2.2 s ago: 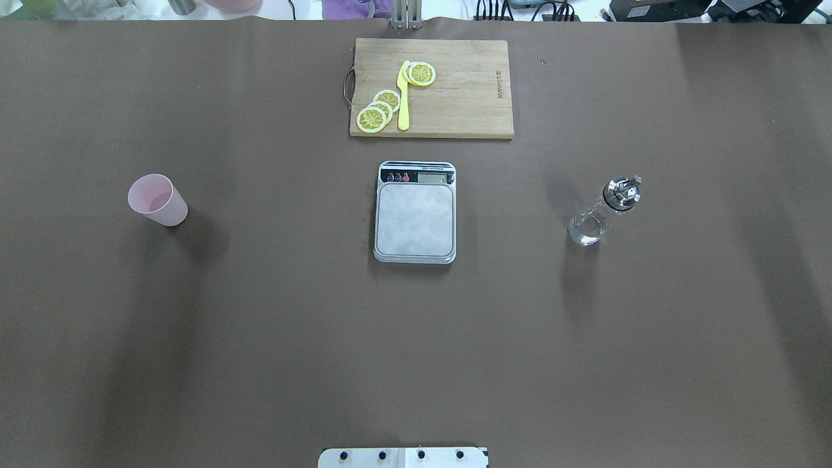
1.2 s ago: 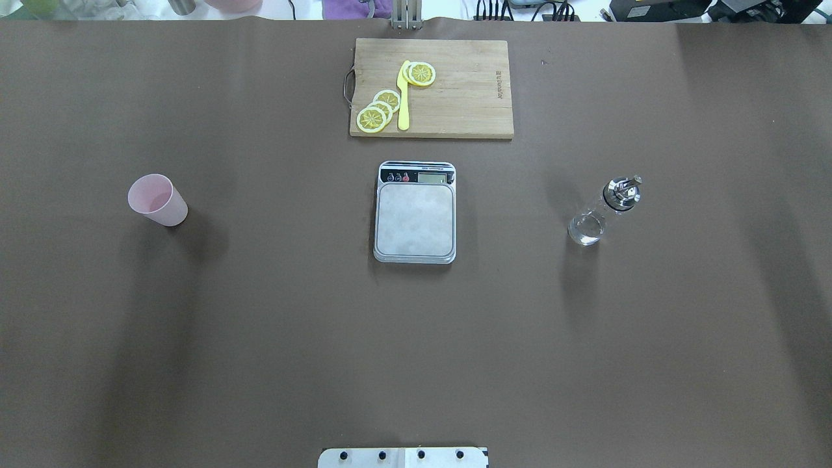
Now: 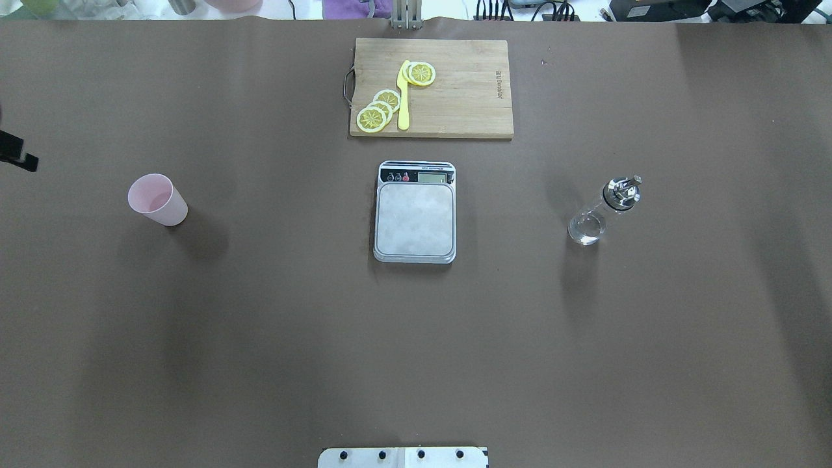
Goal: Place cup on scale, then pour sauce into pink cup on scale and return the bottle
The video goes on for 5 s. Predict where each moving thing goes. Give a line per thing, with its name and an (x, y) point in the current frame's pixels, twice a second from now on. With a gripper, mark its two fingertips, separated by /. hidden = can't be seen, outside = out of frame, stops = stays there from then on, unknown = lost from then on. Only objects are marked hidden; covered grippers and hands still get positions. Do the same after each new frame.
pink plastic cup: (157, 200) (157, 200) (157, 200) (167, 197) (231, 181) (317, 172) (368, 186) (413, 199) stops
robot's left gripper: outside/(48, 167) (93, 175)/(139, 176) (113, 196)/(149, 197) (131, 199)/(142, 200) (198, 170)/(199, 170) (313, 177)/(314, 177) (383, 192)/(384, 192) (390, 202)/(391, 202) (384, 207)/(401, 204) (347, 194)/(397, 183) (283, 190)/(337, 180)
robot's right gripper: outside outside outside outside outside outside outside outside outside outside (818, 240)/outside

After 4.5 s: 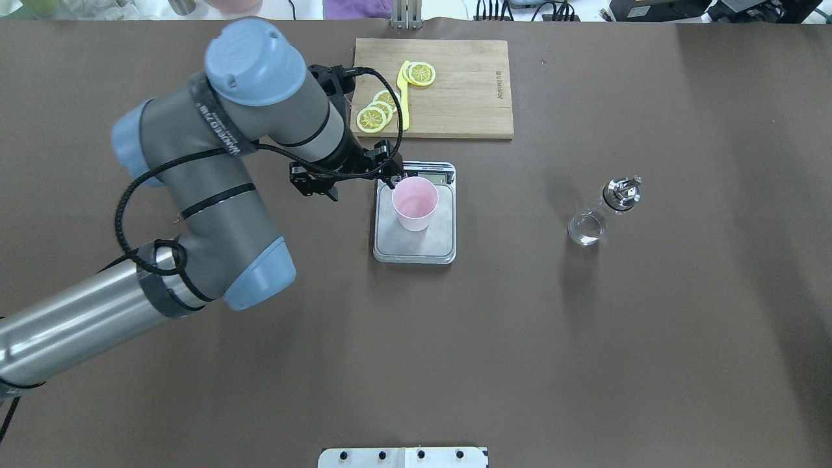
robot's left gripper: (340, 194)/(392, 183) (277, 189)/(330, 180) (216, 177)/(270, 171) (166, 165)/(220, 163) (136, 160)/(191, 160) (131, 159)/(186, 159) (129, 158)/(185, 158) (128, 159)/(185, 159) (128, 158)/(185, 158) stops
robot's right gripper: outside (812, 242)/(831, 203) (730, 243)/(743, 204) (665, 231)/(683, 189) (641, 236)/(659, 201) (633, 231)/(650, 197) (614, 226)/(631, 193) (609, 234)/(623, 202) (591, 231)/(608, 197) (583, 225)/(602, 191) (570, 223)/(588, 191)

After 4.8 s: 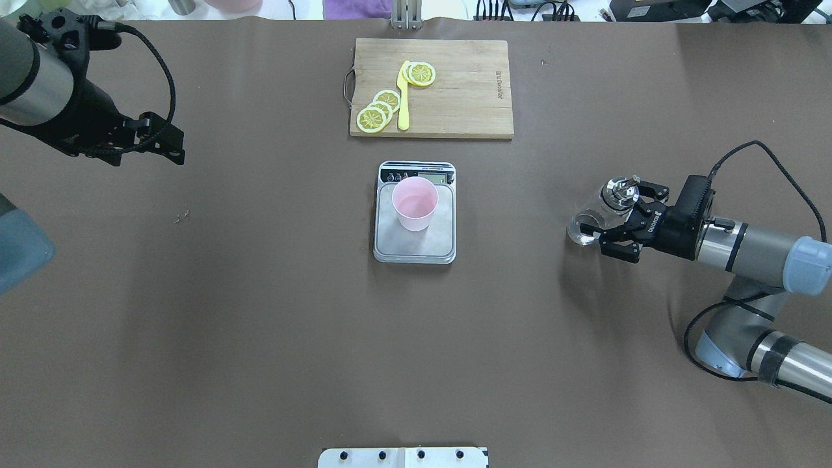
clear glass bottle with metal spout: (605, 212) (597, 211) (596, 208) (592, 192) (594, 177) (588, 173) (563, 177) (526, 182) (513, 185) (507, 180) (500, 178)
robot's left gripper: (121, 158)/(179, 158) (121, 158)/(180, 157) (120, 156)/(179, 155) (117, 153)/(176, 152) (90, 137)/(149, 142) (32, 121)/(92, 133) outside/(41, 115) outside/(25, 115) outside/(19, 118) outside/(12, 119) outside/(8, 122)
robot's right gripper: (574, 223)/(592, 190) (569, 221)/(585, 194) (569, 219)/(583, 195) (564, 202)/(580, 179) (568, 185)/(587, 160) (571, 187)/(593, 162) (534, 194)/(553, 165) (498, 198)/(514, 167) (506, 202)/(518, 169) stops

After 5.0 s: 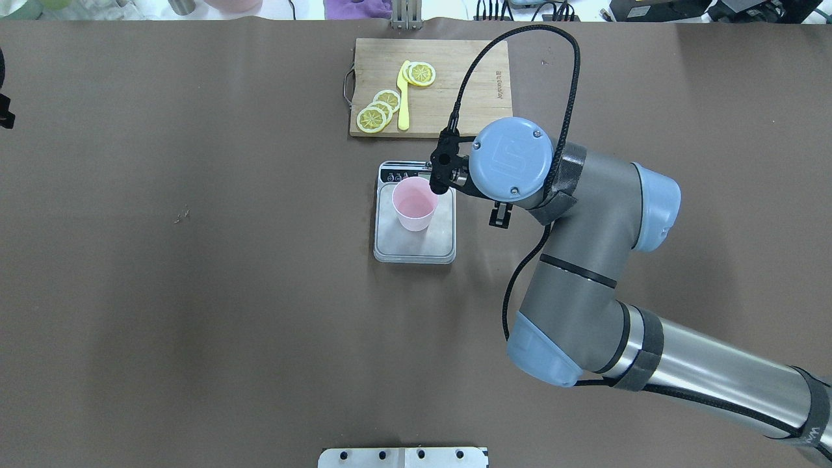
clear glass bottle with metal spout: (501, 178) (498, 176) (500, 175) (501, 172) (501, 168) (498, 173) (499, 179) (511, 184) (576, 180) (643, 182) (705, 186)
robot's left gripper: outside/(9, 121) outside/(8, 122) outside/(9, 122) outside/(9, 122) outside/(10, 121) outside/(11, 121) outside/(11, 118) outside/(11, 115) outside/(15, 110) outside/(22, 100) outside/(38, 92)
robot's right gripper: (505, 202)/(514, 165) (513, 201)/(519, 163) (515, 198)/(518, 160) (519, 198)/(520, 160) (521, 192)/(520, 154) (514, 194)/(516, 156) (503, 201)/(511, 165) (509, 201)/(522, 167) (555, 195)/(573, 164) (619, 202)/(642, 177) (670, 198)/(691, 179)

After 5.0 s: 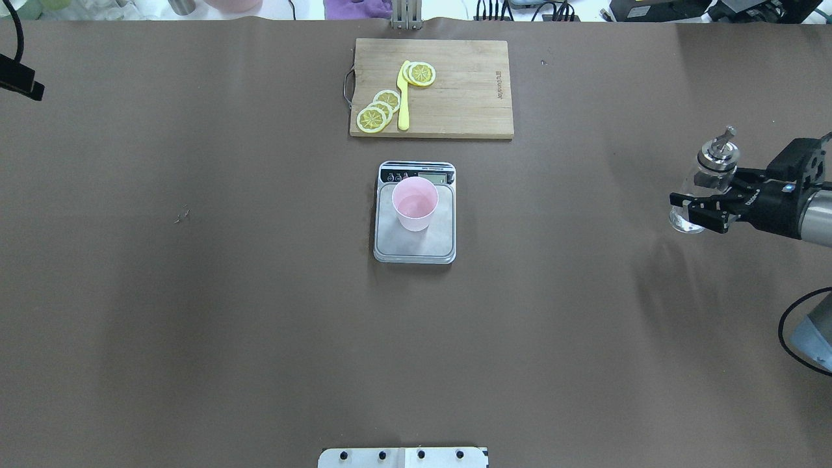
clear glass bottle with metal spout: (703, 186) (721, 184) (731, 182) (729, 184) (728, 187) (729, 192) (733, 198) (738, 206) stops
robot's left gripper: outside/(36, 92) outside/(49, 92) outside/(52, 94) outside/(53, 92) outside/(54, 90) outside/(54, 90) outside/(55, 91) outside/(57, 92) outside/(58, 93) outside/(62, 97) (1, 85)/(64, 98)
robot's right gripper: (667, 200)/(688, 181) (696, 190)/(717, 172) (700, 191)/(720, 172) (697, 192)/(717, 174) (696, 194)/(715, 177) (696, 199)/(715, 181) (699, 203)/(719, 185) (717, 219)/(744, 194) (766, 254)/(791, 229) outside outside

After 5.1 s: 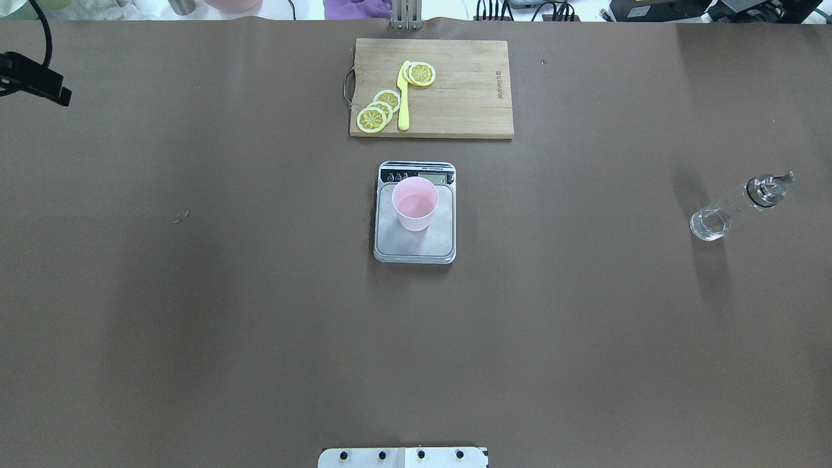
robot's left gripper: (1, 85)/(64, 98) outside/(61, 102) outside/(55, 109) outside/(54, 111) outside/(58, 136) outside/(16, 148) outside outside outside outside outside

